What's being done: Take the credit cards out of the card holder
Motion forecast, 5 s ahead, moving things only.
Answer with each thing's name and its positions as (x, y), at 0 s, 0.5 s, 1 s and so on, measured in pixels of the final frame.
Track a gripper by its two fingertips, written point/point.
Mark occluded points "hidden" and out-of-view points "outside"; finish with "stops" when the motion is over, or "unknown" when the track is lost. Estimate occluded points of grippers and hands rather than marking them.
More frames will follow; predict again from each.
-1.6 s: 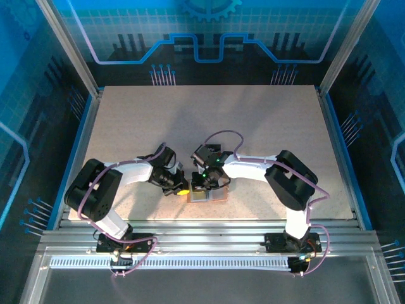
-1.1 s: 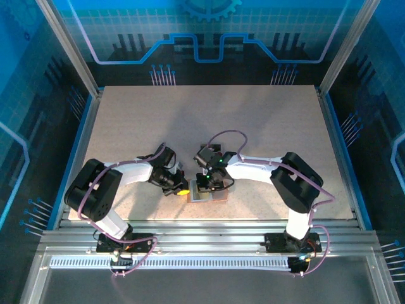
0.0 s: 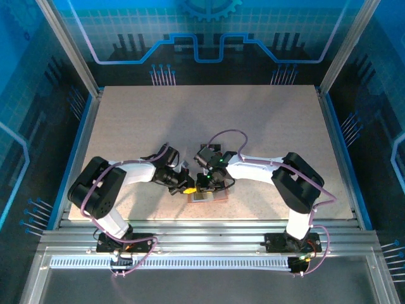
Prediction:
robot's right gripper: (201, 191)/(206, 191) (202, 188)/(212, 187) (207, 187)/(217, 185) (218, 184)/(227, 183) (222, 184)/(229, 183) (207, 185)/(212, 185) (200, 185)/(205, 186) (203, 187)/(206, 187) (204, 188)/(207, 188) stops

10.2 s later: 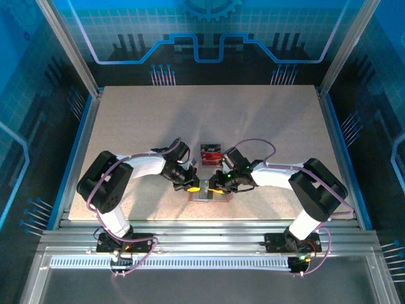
black credit card: (206, 189) (206, 189) (206, 189) (206, 189) (205, 189) (210, 189) (214, 189) (213, 189) (212, 187) (215, 177) (217, 168)
robot's left gripper: (199, 189)/(199, 189) (199, 190)/(199, 190) (199, 190)/(199, 190) (199, 190)/(199, 190) (197, 191)/(197, 191) (197, 191)/(197, 191) (197, 191)/(197, 191) (197, 191)/(198, 191) (197, 189)/(198, 189) (196, 188)/(197, 187) (192, 184)/(194, 183)
robot's right gripper: (210, 188)/(214, 190) (209, 189)/(213, 190) (209, 189)/(212, 190) (211, 189)/(213, 189) (211, 187)/(211, 187) (215, 187)/(216, 187) (220, 188)/(221, 188) (217, 187)/(219, 187) (217, 187)/(217, 187) (218, 181)/(218, 181) (219, 165)/(219, 165)

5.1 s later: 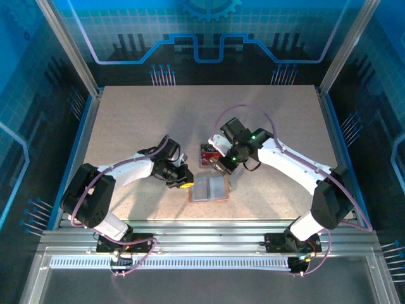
black credit card: (217, 166) (216, 159) (215, 153) (214, 146) (212, 148) (211, 149) (211, 149) (211, 149) hidden hidden hidden
robot's right gripper: (221, 166)/(221, 166) (223, 170)/(223, 170) (219, 154)/(219, 154) (214, 143)/(214, 143) (214, 146)/(214, 146) (213, 146)/(213, 144) (213, 145)/(213, 142) (209, 147)/(212, 145) (208, 166)/(211, 166) (198, 180)/(200, 181) (195, 188)/(197, 189)

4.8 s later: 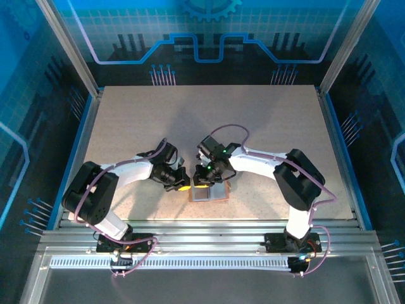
robot's left gripper: (189, 187)/(190, 187) (189, 191)/(189, 191) (189, 191)/(190, 191) (189, 191)/(190, 191) (194, 187)/(194, 186) (197, 189)/(198, 189) (197, 189)/(198, 189) (197, 189)/(198, 189) (200, 185)/(200, 185) (207, 181)/(207, 181) (215, 186)/(215, 186)
robot's right gripper: (196, 186)/(198, 186) (196, 191)/(198, 191) (199, 192)/(202, 192) (203, 192)/(206, 192) (205, 192)/(207, 192) (205, 192)/(208, 192) (204, 191)/(212, 191) (203, 189)/(213, 188) (211, 188)/(219, 187) (224, 182)/(232, 183) (229, 180)/(237, 182)

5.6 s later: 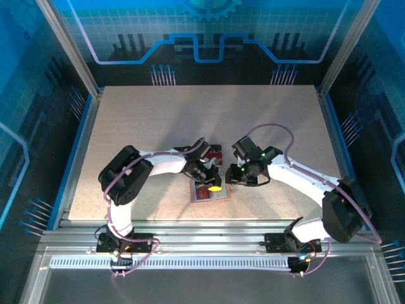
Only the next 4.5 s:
robot's left gripper: (220, 189)/(221, 189) (219, 187)/(220, 187) (212, 190)/(212, 190) (207, 195)/(208, 194) (206, 192)/(207, 192) (201, 191)/(201, 190) stops
robot's right gripper: (229, 181)/(236, 183) (224, 180)/(231, 182) (220, 180)/(227, 182) (218, 177)/(225, 179) (211, 178)/(217, 179) (205, 184)/(209, 185) stops

